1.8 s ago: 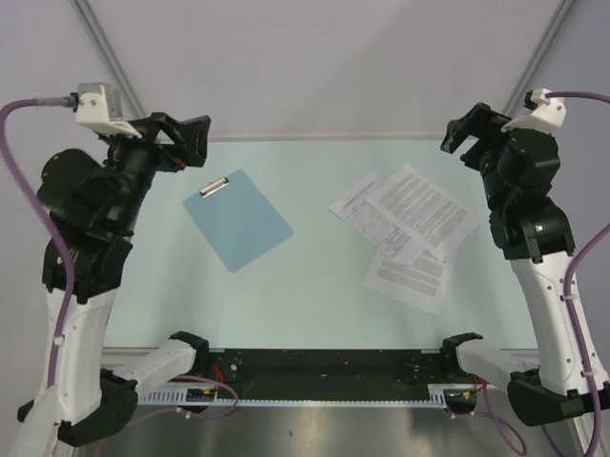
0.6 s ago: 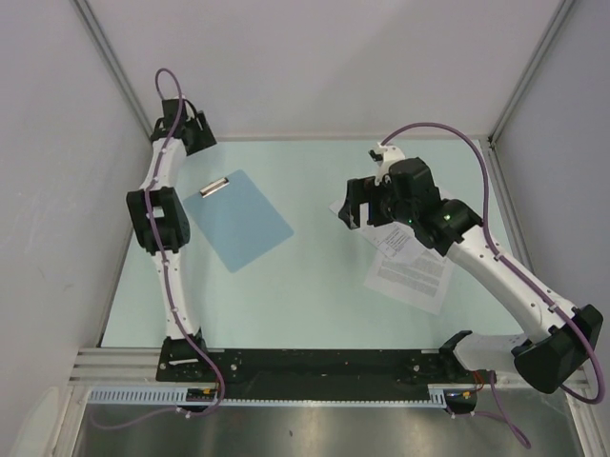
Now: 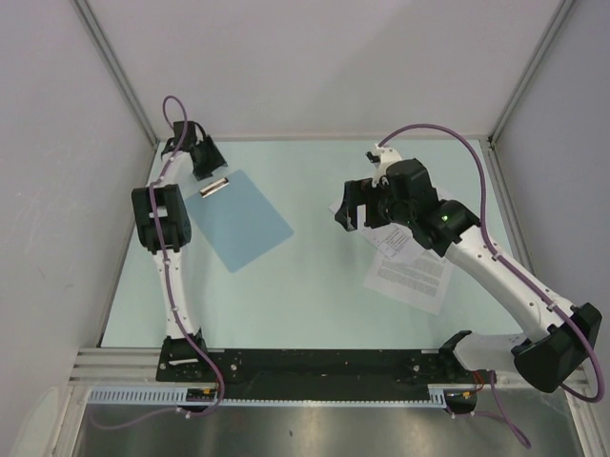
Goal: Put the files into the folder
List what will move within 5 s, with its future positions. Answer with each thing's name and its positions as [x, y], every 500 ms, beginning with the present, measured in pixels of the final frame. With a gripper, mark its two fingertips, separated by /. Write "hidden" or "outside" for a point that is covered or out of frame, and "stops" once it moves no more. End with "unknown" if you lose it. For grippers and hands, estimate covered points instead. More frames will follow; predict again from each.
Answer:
blue clipboard: [238, 221] [248, 241] [257, 260] [262, 268] stops
robot's left gripper: [212, 175]/[226, 165] [211, 187]/[224, 178] [210, 240]/[225, 228] [199, 242]/[225, 234] [287, 223]/[308, 225] [308, 223]/[328, 226] [353, 217]/[370, 218] [419, 206]/[430, 200] [420, 209]/[428, 201] [414, 218]/[422, 210] [415, 219]/[422, 211]
robot's right gripper: [337, 216]/[368, 209] [336, 222]/[366, 214] [329, 225]/[358, 218] [325, 239]/[353, 235] [381, 227]/[407, 240] [429, 243]/[448, 261] [456, 217]/[478, 239] [462, 209]/[483, 229] [463, 212]/[483, 232] [455, 204]/[473, 224] [446, 196]/[459, 217]

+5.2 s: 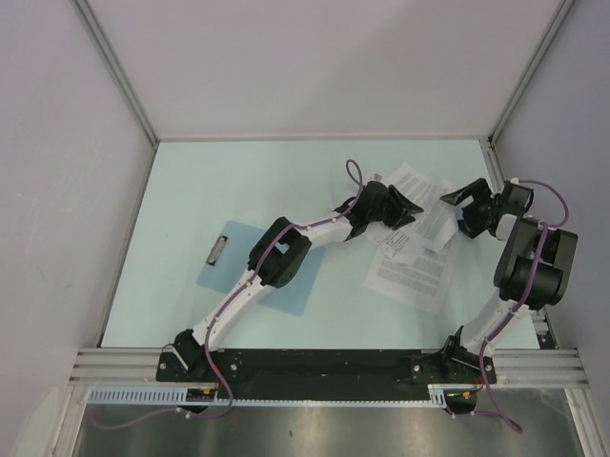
sheet with printed paragraphs: [419, 207] [420, 207] [390, 197] [359, 187] [291, 208] [284, 264] [295, 276] [294, 270] [282, 267] [278, 260] [279, 259]
robot's left gripper: [415, 219]/[422, 211] [415, 219]/[422, 211] [408, 219]/[423, 208] [270, 185]/[290, 177] [178, 245]/[202, 230] [188, 246]/[214, 238] [197, 249]/[221, 247] [210, 248]/[219, 248] [210, 254]/[226, 251] [213, 256]/[222, 254] [214, 257]/[222, 256]
robot's right gripper: [444, 197]/[455, 220] [450, 190]/[460, 213] [456, 203]/[456, 203] [385, 168]/[385, 168] [280, 181]/[280, 181] [320, 243]/[320, 243] [333, 257]/[333, 257] [333, 255]/[333, 255] [322, 252]/[322, 252] [317, 247]/[317, 247] [317, 247]/[317, 247]

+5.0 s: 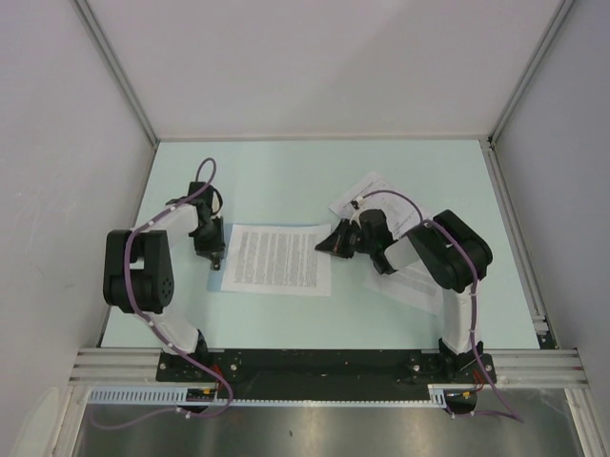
robot's right gripper: [317, 247]/[317, 247] [313, 243]/[313, 243] [310, 245]/[310, 245] [314, 247]/[314, 247] [307, 242]/[313, 243] [324, 223]/[348, 222] [270, 261]/[286, 255] [266, 257]/[274, 255] [264, 255]/[271, 253] stops

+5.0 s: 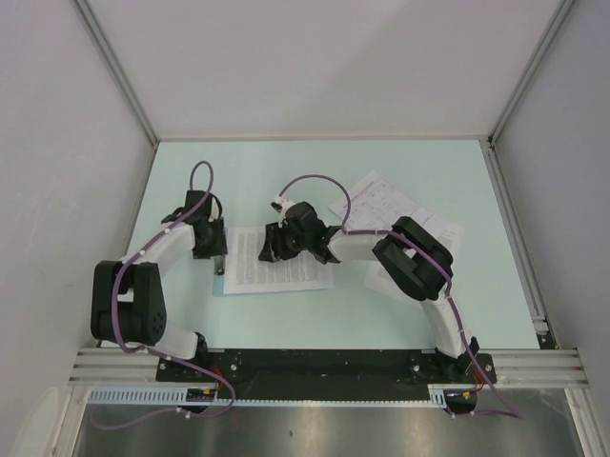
robot's left gripper: [210, 256]/[223, 254] [208, 256]/[225, 254] [216, 257]/[223, 257] [217, 257]/[224, 257] [218, 257]/[224, 257] [226, 254]/[226, 254] [217, 253]/[232, 252] [212, 257]/[226, 256] [217, 257]/[223, 257] stops
robot's right gripper: [261, 258]/[271, 255] [261, 258]/[271, 255] [261, 258]/[271, 255] [259, 259]/[273, 255] [263, 250]/[279, 245] [309, 241]/[331, 238] [315, 245]/[337, 242] [313, 244]/[334, 242] [311, 245]/[333, 243] [310, 240]/[331, 241] [310, 237]/[330, 238]

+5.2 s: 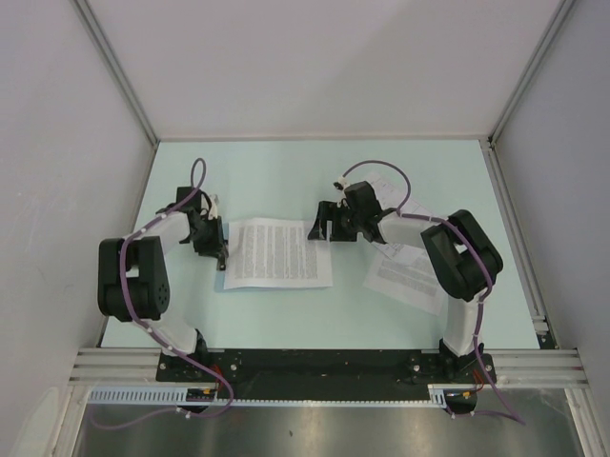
robot's left gripper: [222, 256]/[227, 255] [222, 255]/[228, 254] [225, 254]/[230, 253] [229, 252]/[234, 251] [229, 252]/[234, 251] [229, 252]/[234, 251] [229, 252]/[234, 251] [228, 252]/[234, 251] [212, 225]/[238, 221] [339, 203]/[355, 202] [377, 214]/[389, 209]
robot's right gripper: [311, 237]/[331, 238] [317, 236]/[342, 234] [266, 245]/[278, 243] [265, 248]/[276, 248] [265, 248]/[275, 248] [267, 251]/[277, 251] [265, 252]/[275, 251] [262, 253]/[274, 250] [294, 214]/[319, 213] [422, 210]/[447, 227] [431, 224]/[448, 242]

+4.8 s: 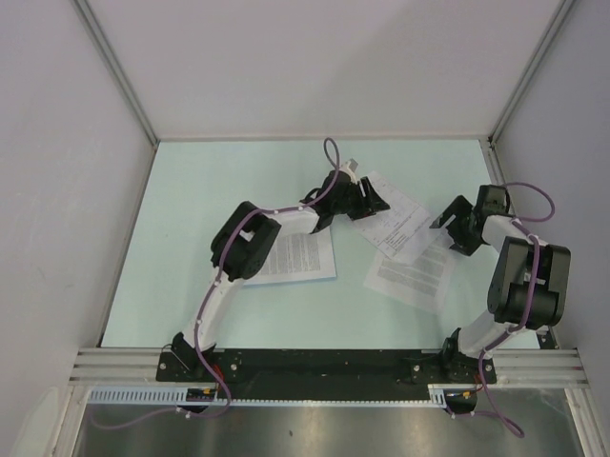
printed form sheet: [392, 218] [392, 218] [390, 216] [390, 214] [387, 197] [323, 160] [282, 222] [295, 253] [293, 250] stops
robot's left gripper: [376, 211]/[388, 206] [375, 218]/[386, 211] [376, 217]/[388, 210] [377, 217]/[389, 209] [367, 210]/[388, 206] [227, 178]/[252, 170] [180, 235]/[207, 219] [207, 245]/[229, 238] [220, 252]/[234, 249] stops
robot's right gripper: [432, 226]/[451, 245] [427, 219]/[444, 236] [410, 213]/[425, 230] [415, 208]/[425, 224] [413, 205]/[413, 205] [307, 184]/[307, 184] [322, 211]/[322, 211] [330, 241]/[330, 241] [328, 238]/[328, 238] stops

